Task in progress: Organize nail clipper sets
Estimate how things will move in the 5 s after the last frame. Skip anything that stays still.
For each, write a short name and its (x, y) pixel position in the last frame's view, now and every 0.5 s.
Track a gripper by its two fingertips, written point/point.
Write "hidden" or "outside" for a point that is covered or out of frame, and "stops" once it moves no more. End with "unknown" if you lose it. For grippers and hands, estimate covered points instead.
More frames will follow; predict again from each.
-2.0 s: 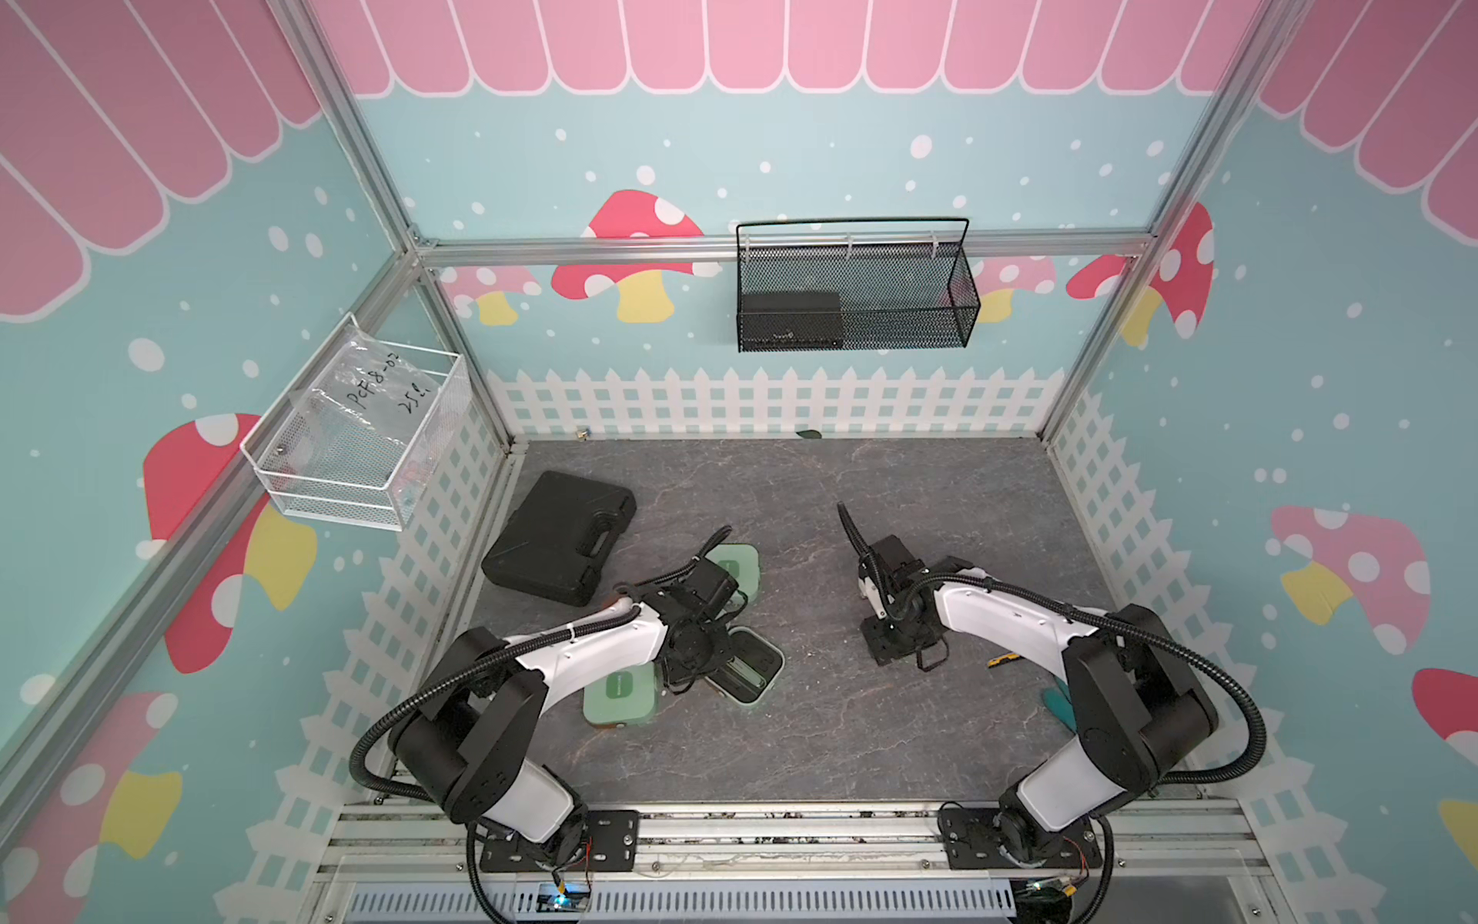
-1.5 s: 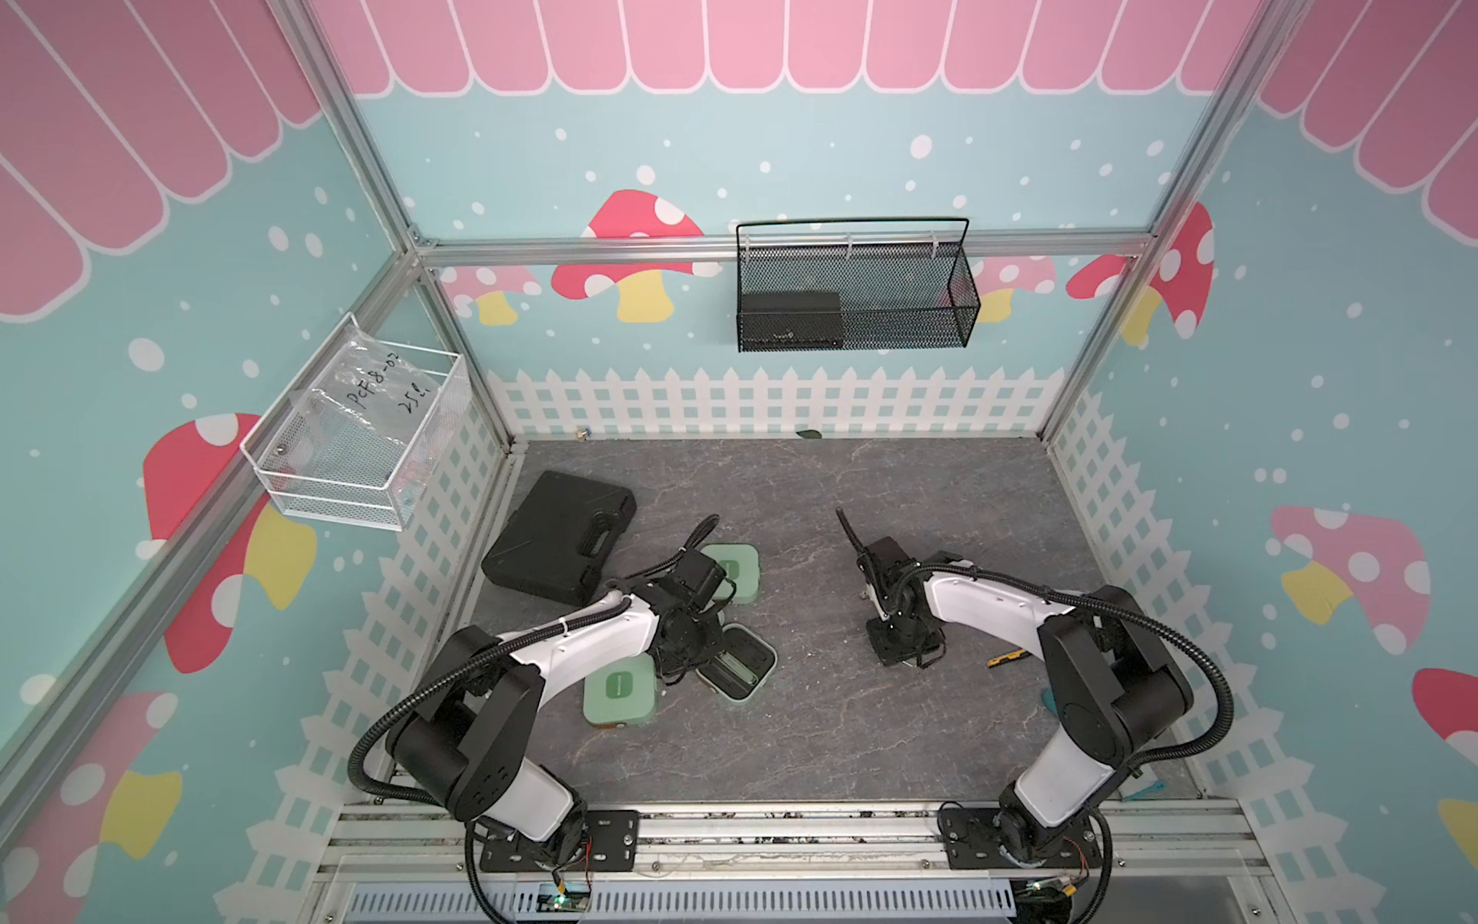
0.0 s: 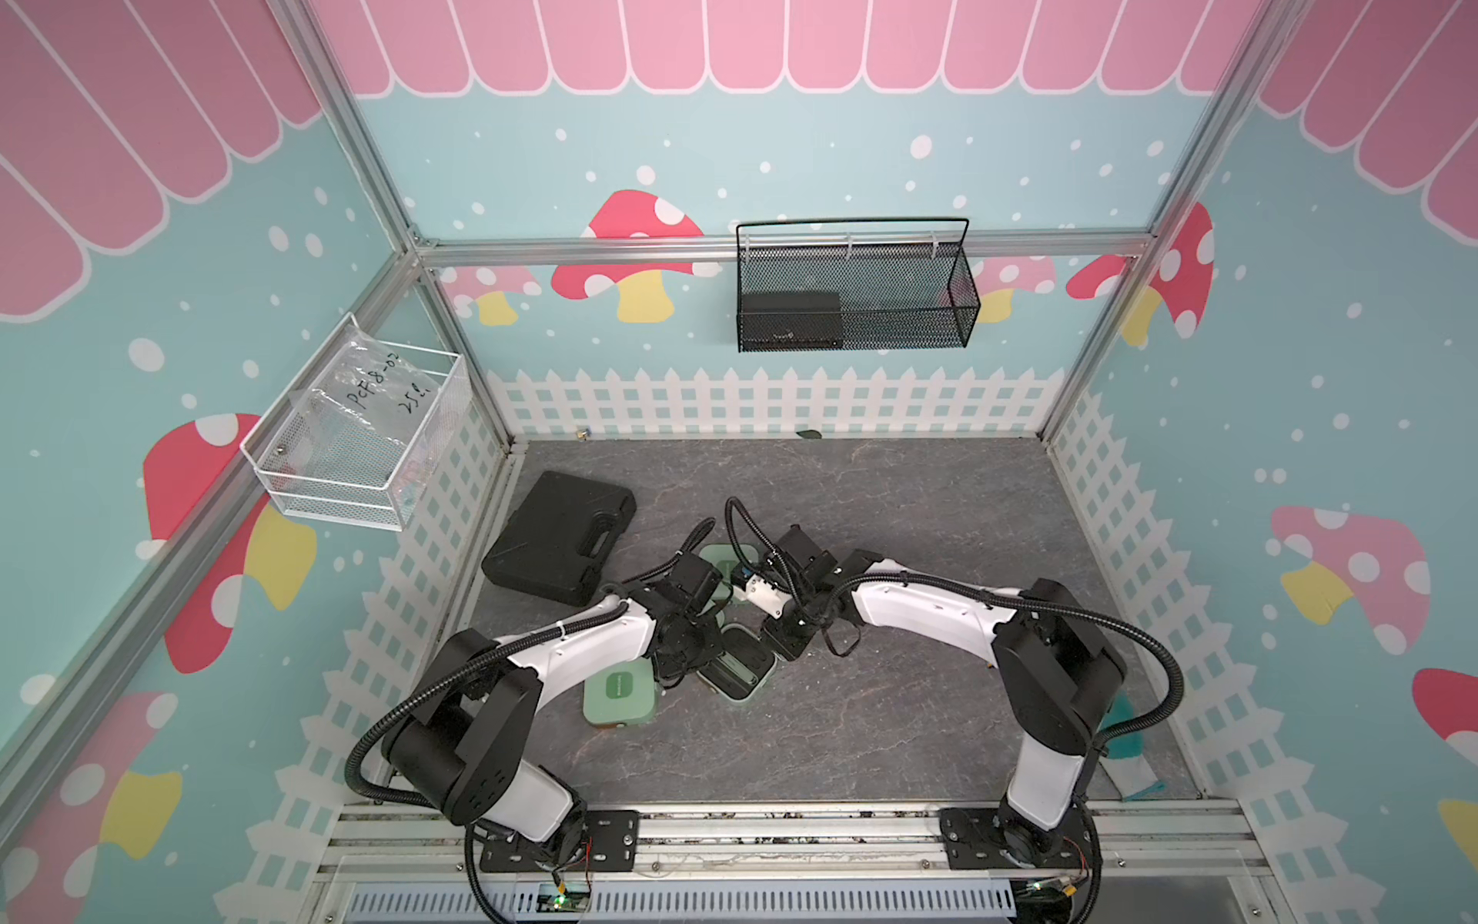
robot's right gripper: (765, 643)/(769, 638) (741, 654)/(744, 649) (738, 653)/(741, 649) (738, 656)/(742, 651) (739, 655)/(744, 650) (741, 658)/(746, 654) (737, 658)/(747, 648) (736, 657)/(748, 646) (742, 660)/(753, 649) (740, 658)/(749, 648) (737, 652)/(741, 648)

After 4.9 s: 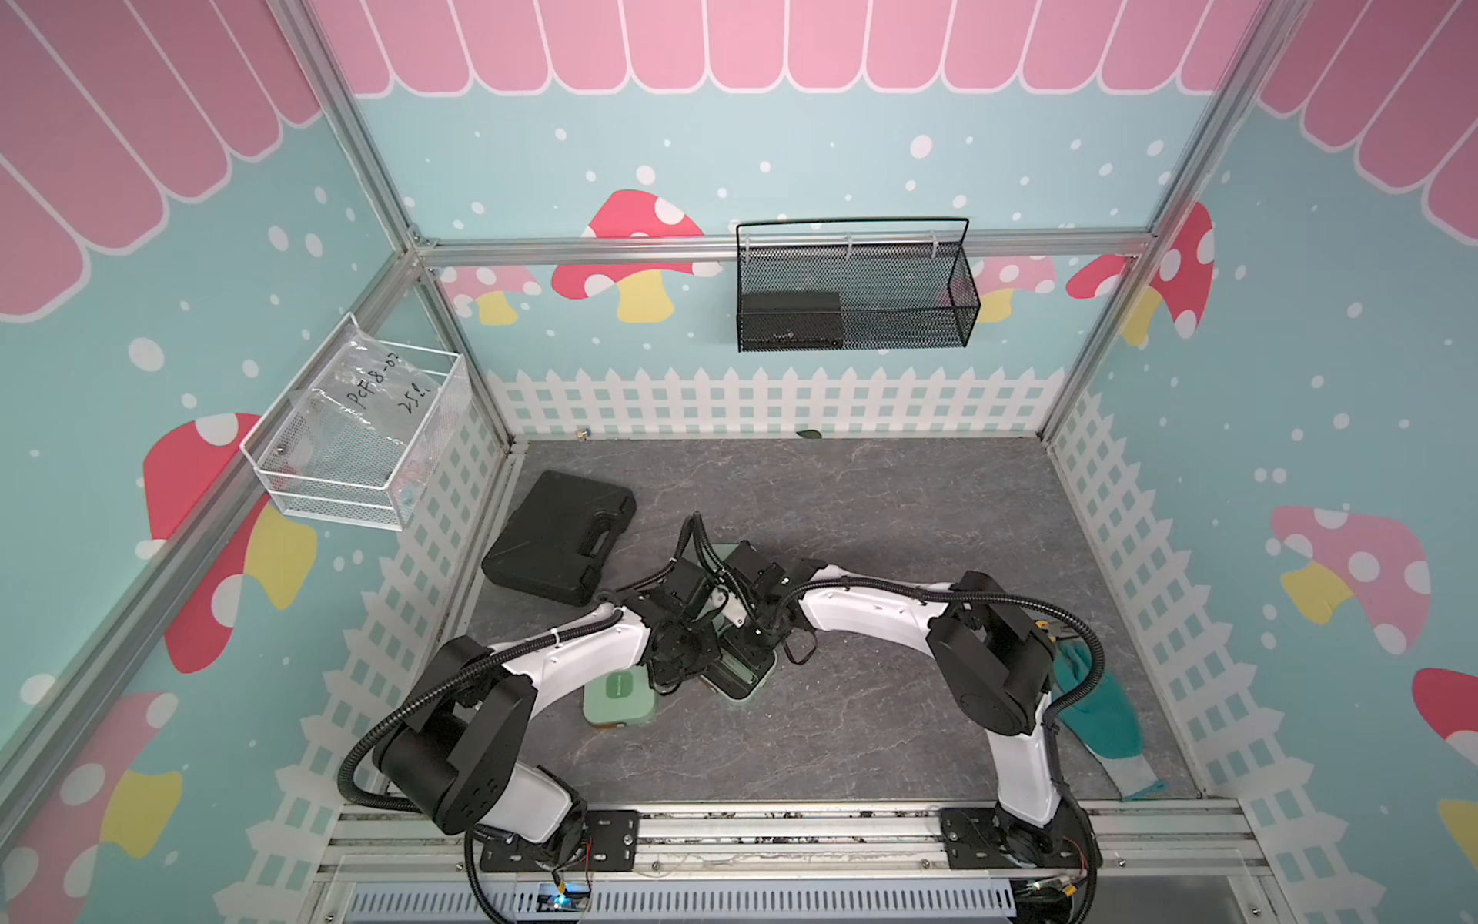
robot's right gripper: (737, 652)/(742, 648) (736, 652)/(740, 649) (768, 599)/(783, 586) (872, 585)/(894, 563) (878, 601)/(897, 576) (874, 593)/(889, 572) (863, 584)/(875, 570) (865, 581)/(869, 577) (806, 587)/(810, 583) (745, 641)/(749, 637) (745, 642)/(750, 637)

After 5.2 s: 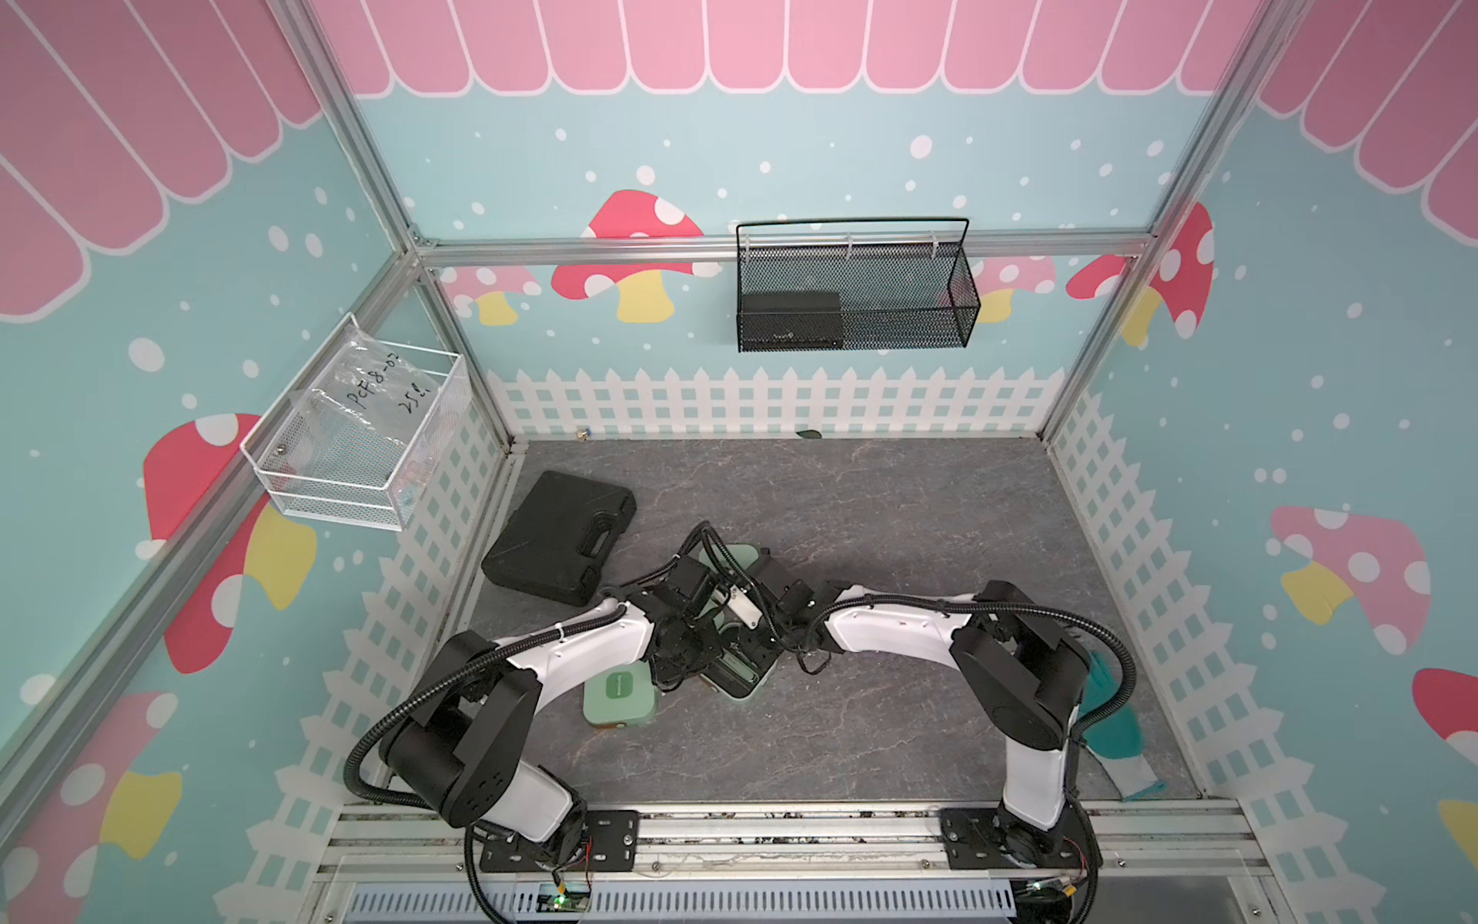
robot's right gripper: (744, 640)/(748, 636) (743, 639)/(747, 635) (749, 642)/(753, 637) (746, 640)/(750, 634) (744, 644)/(754, 630) (757, 655)/(769, 640) (745, 639)/(747, 636) (739, 634)/(741, 632) (753, 629)/(755, 626) (726, 613)/(728, 611) (735, 623)/(737, 622)

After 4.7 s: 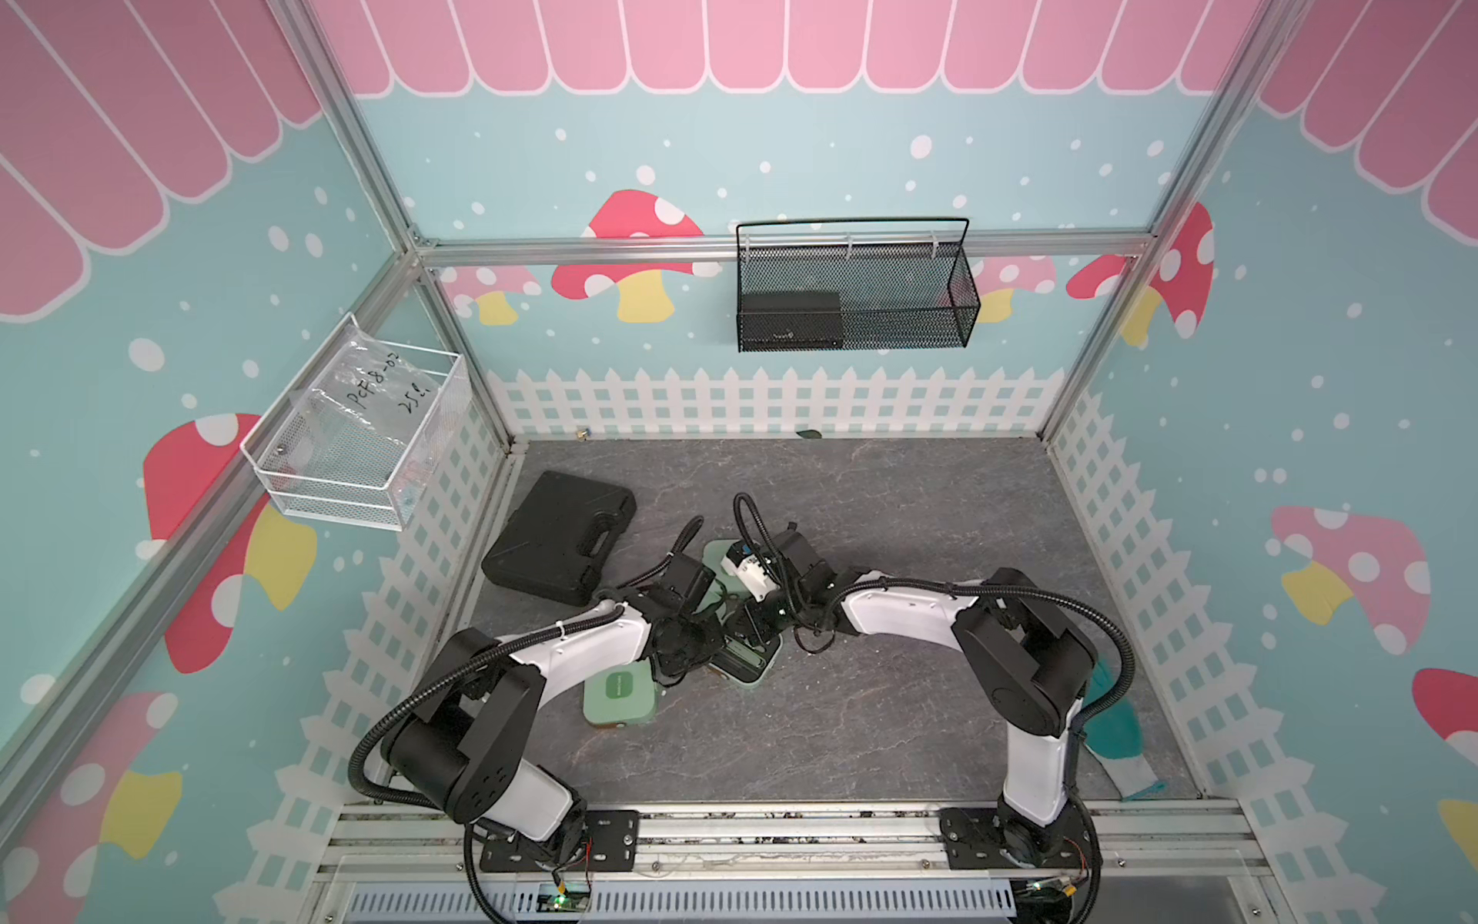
robot's right gripper: (730, 624)/(731, 623) (736, 624)/(738, 623) (739, 619)/(740, 618) (740, 617)/(742, 617) (744, 621)/(746, 620) (741, 585)/(747, 581) (750, 621)/(757, 613) stops

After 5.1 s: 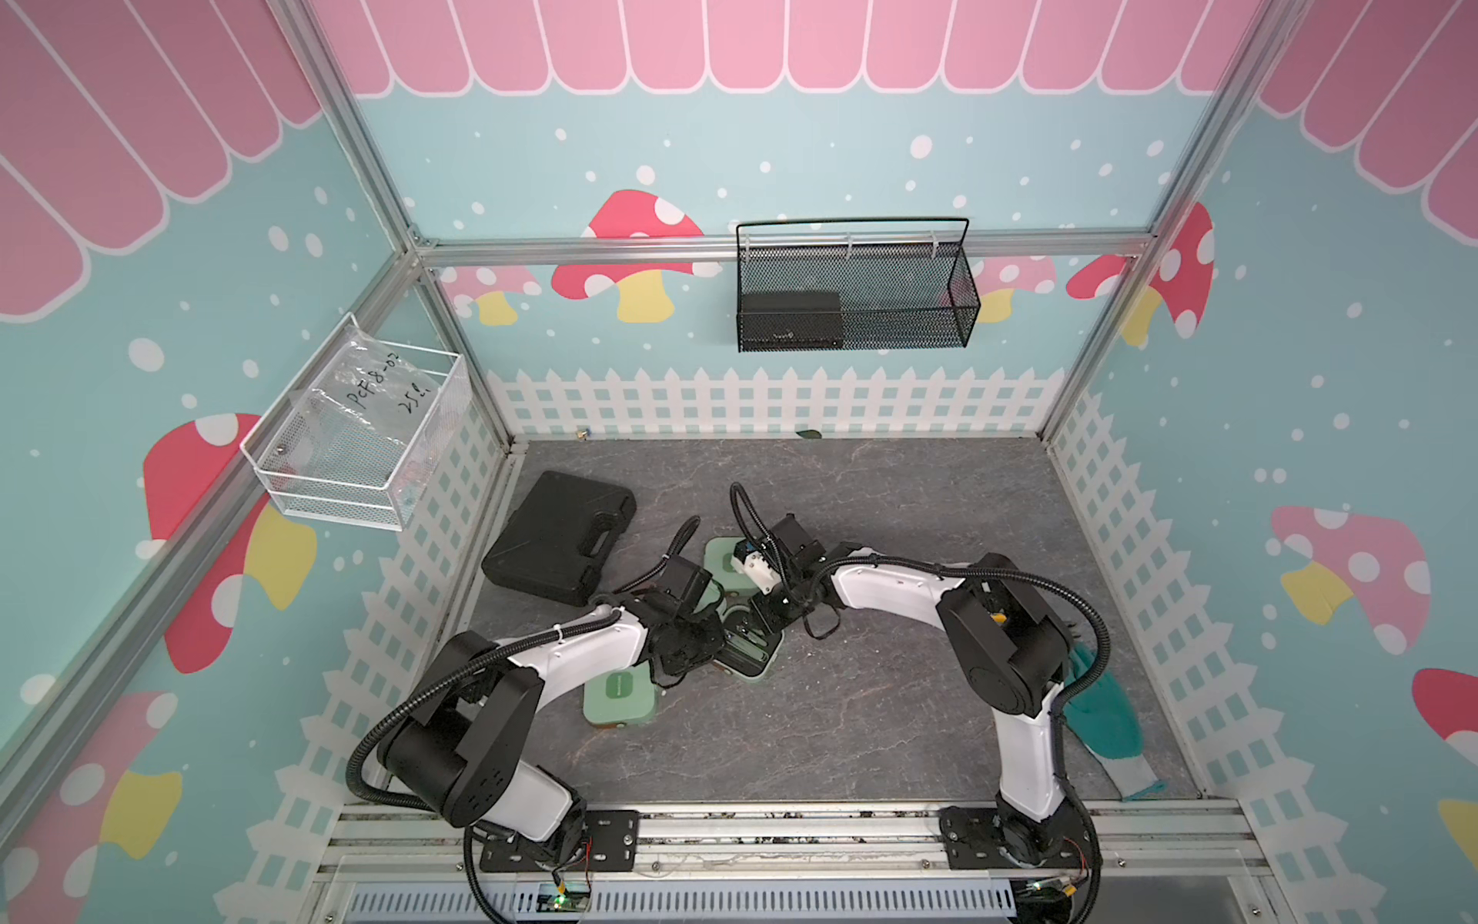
robot's left gripper: (718, 651)/(718, 651) (718, 648)/(718, 648) (717, 648)/(717, 648) (712, 652)/(712, 652) (701, 644)/(715, 637) (616, 606)/(650, 585) (628, 623)/(660, 603) (647, 623)/(677, 603) (679, 626)/(709, 608) (735, 622)/(766, 609) (733, 640)/(764, 630)
robot's right gripper: (752, 622)/(758, 619) (753, 620)/(757, 618) (757, 621)/(768, 615) (758, 604)/(784, 589) (763, 627)/(787, 612) (763, 642)/(788, 631) (756, 640)/(782, 631) (760, 650)/(782, 645) (755, 649)/(773, 645) (762, 641)/(790, 634) (785, 628)/(812, 620)

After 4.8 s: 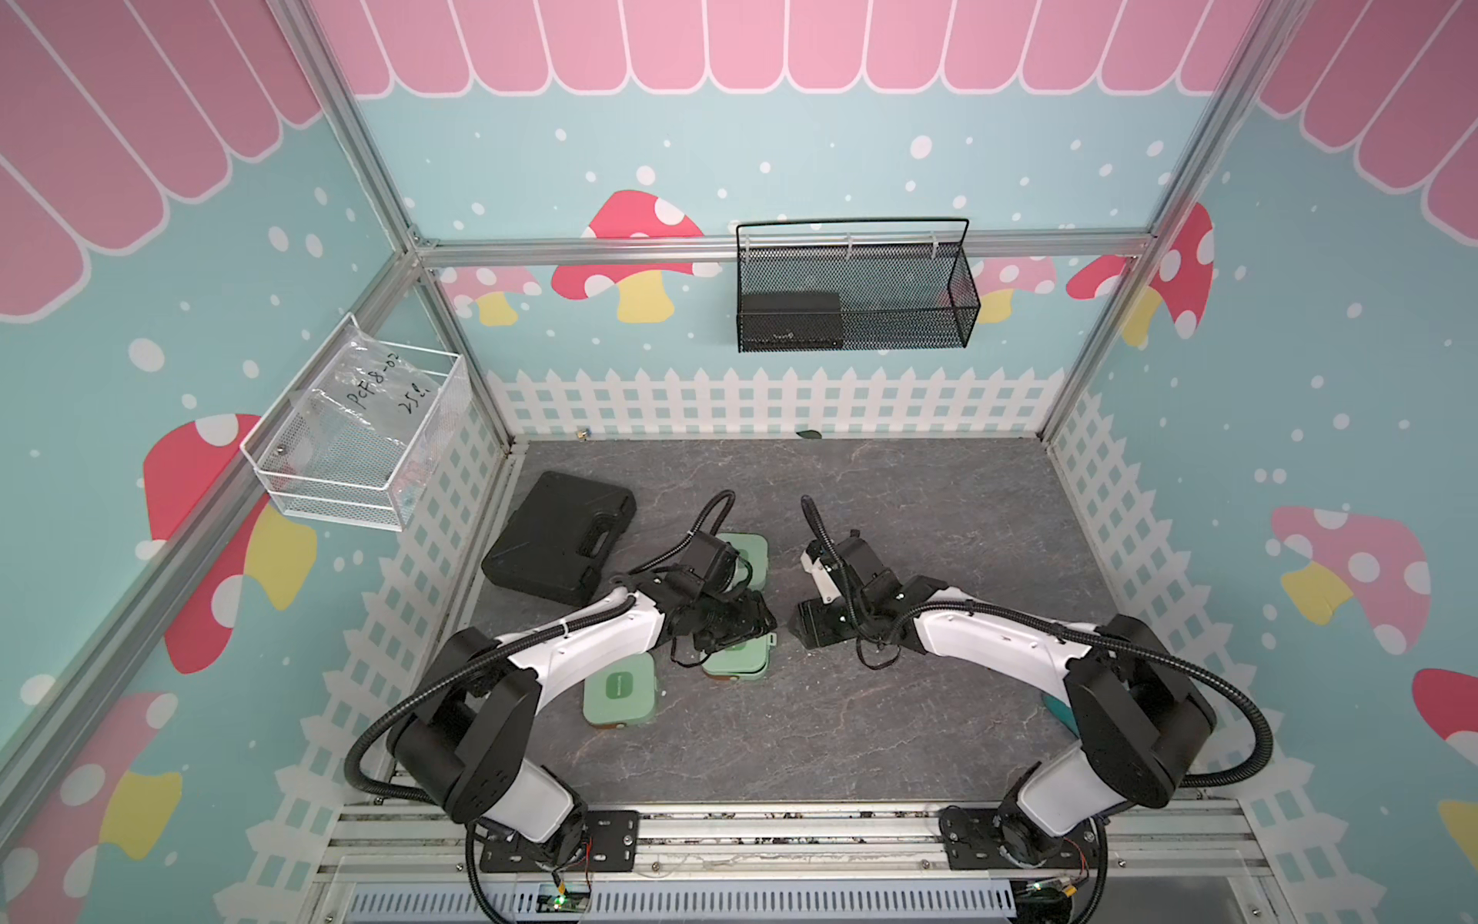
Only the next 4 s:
robot's left gripper: (745, 635)/(775, 623) (703, 634)/(738, 624) (699, 641)/(733, 633) (704, 640)/(738, 632) (706, 643)/(739, 633) (702, 642)/(735, 632) (668, 579)/(703, 567) (556, 580)/(601, 568) (552, 570)/(593, 558)
robot's right gripper: (789, 626)/(822, 618) (764, 636)/(785, 629) (759, 649)/(775, 644) (756, 644)/(770, 641) (759, 653)/(769, 653) (753, 649)/(764, 650) (817, 568)/(844, 562) (940, 606)/(1001, 597) (961, 558)/(1023, 557)

